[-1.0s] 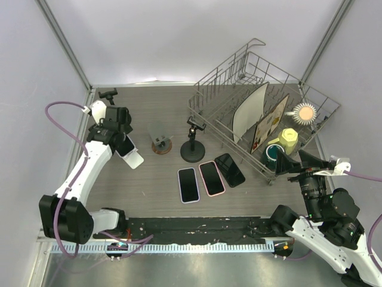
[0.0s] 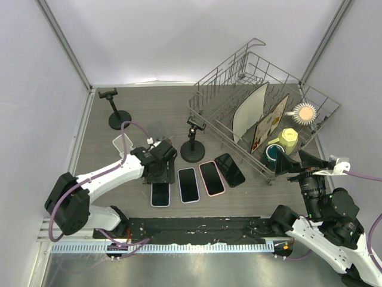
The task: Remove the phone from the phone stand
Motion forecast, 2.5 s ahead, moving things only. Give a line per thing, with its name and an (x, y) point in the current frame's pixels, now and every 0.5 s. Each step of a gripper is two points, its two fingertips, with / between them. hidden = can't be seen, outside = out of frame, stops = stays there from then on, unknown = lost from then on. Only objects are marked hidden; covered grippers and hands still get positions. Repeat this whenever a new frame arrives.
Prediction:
robot's left gripper: (153, 182)/(170, 181) (157, 183)/(174, 181) (155, 182)/(176, 180) (126, 148)/(145, 138) (87, 146)/(106, 133) (83, 160)/(103, 150)

